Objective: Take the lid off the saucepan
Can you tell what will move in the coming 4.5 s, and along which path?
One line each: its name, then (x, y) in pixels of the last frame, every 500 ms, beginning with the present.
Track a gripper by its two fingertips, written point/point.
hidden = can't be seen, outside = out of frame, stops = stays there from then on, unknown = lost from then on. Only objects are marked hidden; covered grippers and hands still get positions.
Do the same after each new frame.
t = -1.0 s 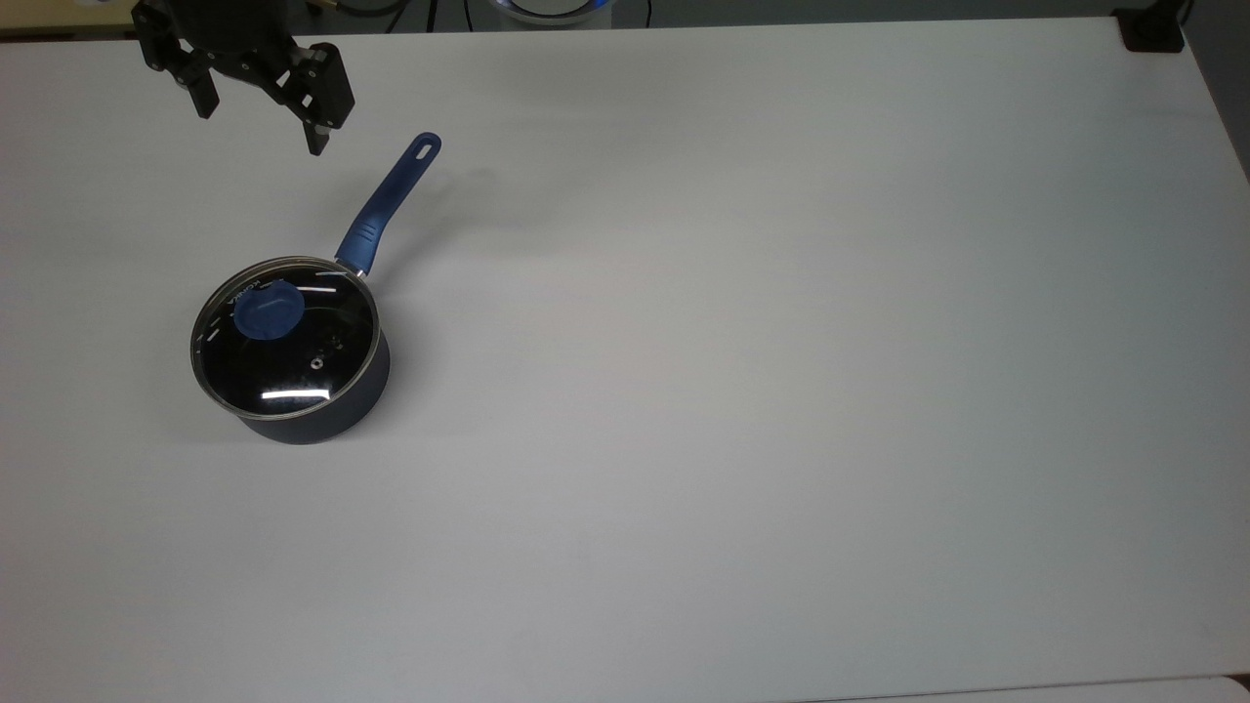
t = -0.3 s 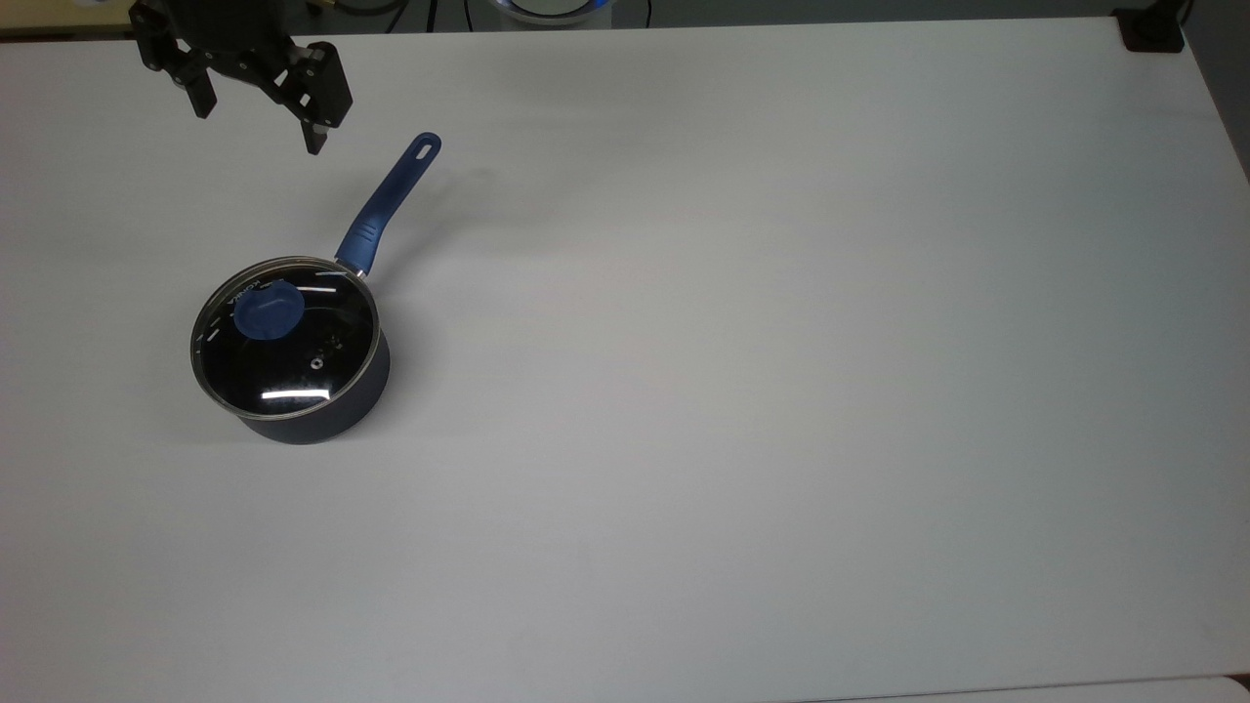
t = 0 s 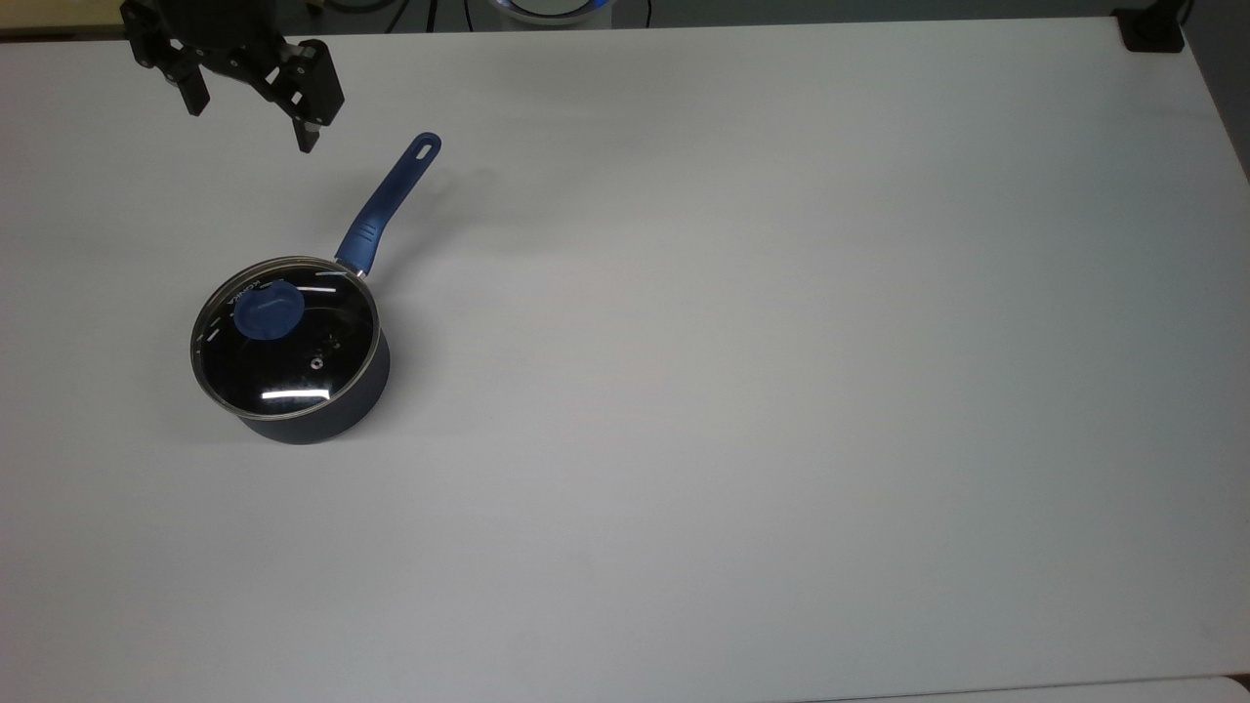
glass lid with blue knob: (283, 336) (283, 336) (284, 336) (292, 336) (284, 328) (209, 275) (138, 241) (147, 249) (154, 257) (154, 258)
gripper: (202, 108)/(304, 142) (209, 158)/(310, 184) (206, 262)/(305, 274) (236, 311)/(324, 312) (234, 315)/(297, 314) (159, 261)/(227, 255) (73, 217)/(135, 214) (105, 235)/(162, 232) (106, 237)/(185, 231) (96, 216)/(191, 227)

